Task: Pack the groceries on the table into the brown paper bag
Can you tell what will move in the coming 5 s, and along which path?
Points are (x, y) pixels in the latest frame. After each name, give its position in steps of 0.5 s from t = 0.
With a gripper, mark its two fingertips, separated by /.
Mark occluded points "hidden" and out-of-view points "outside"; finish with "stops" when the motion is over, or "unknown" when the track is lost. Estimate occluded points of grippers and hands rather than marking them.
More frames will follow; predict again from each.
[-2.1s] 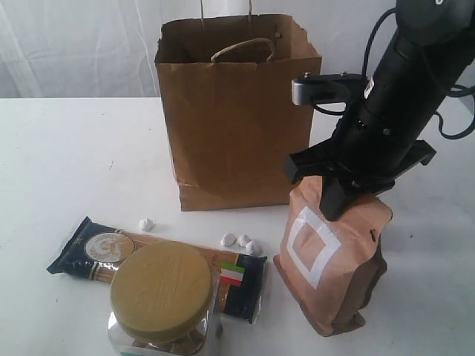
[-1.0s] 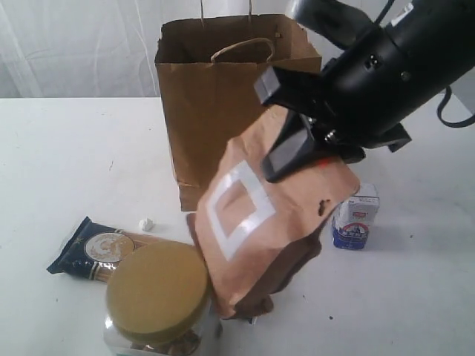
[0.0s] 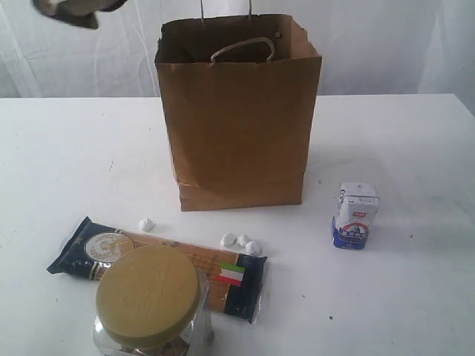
brown pouch with white square: (78, 6) (174, 22) (251, 36) hidden hidden hidden hidden hidden hidden hidden hidden
robot's right gripper: outside outside (253, 0)/outside (249, 29)/(268, 17) (250, 41)/(273, 29) outside outside (462, 216)/(463, 216) (383, 201)/(385, 200) (349, 171)/(388, 162) (335, 193)/(369, 182)

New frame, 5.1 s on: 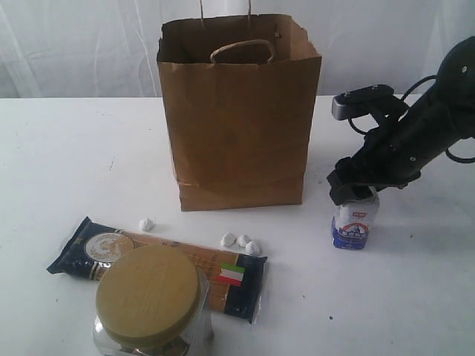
blue and white milk carton: (355, 216) (355, 225) (364, 255) (330, 191) (220, 119) (205, 90) (217, 71) (230, 53) hidden hidden hidden
robot's right gripper: (334, 197)/(368, 186) (336, 218)/(367, 209) (342, 244)/(374, 237) (317, 176)/(350, 178) (214, 87)/(248, 110) outside outside (225, 22)/(258, 18) (228, 27)/(261, 22) (226, 27)/(264, 24) outside

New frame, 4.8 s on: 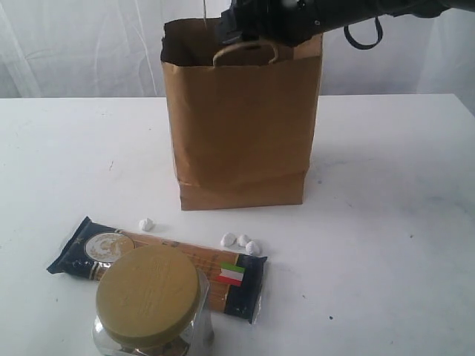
small white candy: (253, 248) (253, 248) (253, 248) (253, 248) (253, 248) hidden hidden hidden (172, 193) hidden hidden
robot's right gripper: (220, 36)/(257, 33) (268, 95)/(268, 94) (276, 214)/(277, 214) (257, 212)/(261, 209) (233, 249)/(253, 237) (243, 253)/(263, 242) (250, 243)/(253, 242) (259, 221)/(261, 220) (173, 185)/(175, 184) outside outside

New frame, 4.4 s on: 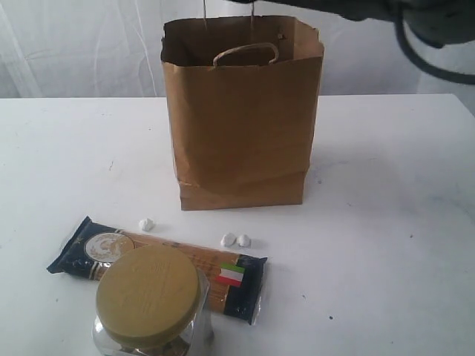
small white candy: (243, 240) (243, 240) (243, 240) hidden hidden hidden hidden hidden (159, 164) hidden hidden
robot's right gripper: outside outside (186, 92)/(188, 92) (237, 234)/(240, 229) (221, 233)/(236, 216) (231, 248)/(246, 232) (243, 247)/(246, 244) (247, 240)/(250, 238) (161, 80)/(165, 79) outside (223, 29)/(235, 27)

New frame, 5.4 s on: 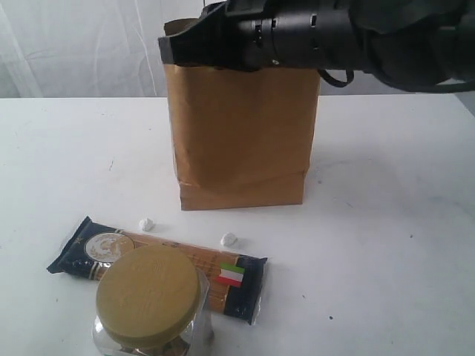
clear jar with gold lid: (151, 308) (151, 308) (151, 308) (138, 301) (132, 299) stops
small white candy: (229, 240) (229, 240) (229, 240) (229, 240) (229, 240) (229, 240) (229, 240) (229, 240) (230, 243) (235, 246) (248, 234)
robot's right gripper: (188, 41)/(196, 40) (193, 171)/(193, 171) (204, 233)/(204, 232) (185, 243)/(203, 232) (181, 205)/(202, 200) (213, 229)/(233, 226) (220, 237)/(238, 232) (215, 228)/(233, 224) (220, 237)/(234, 232) (231, 242)/(234, 241) (225, 224)/(230, 223)

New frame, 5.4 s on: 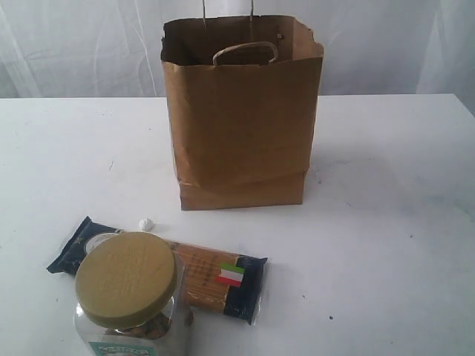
robot's left gripper: outside outside outside outside outside outside outside outside (83, 85)/(85, 86) (149, 135)/(164, 152) (152, 166)/(166, 184)
robot's right gripper: outside (199, 22)/(216, 21) (149, 98)/(151, 97) (174, 101)/(174, 101) (430, 92)/(430, 92) outside outside outside outside outside outside

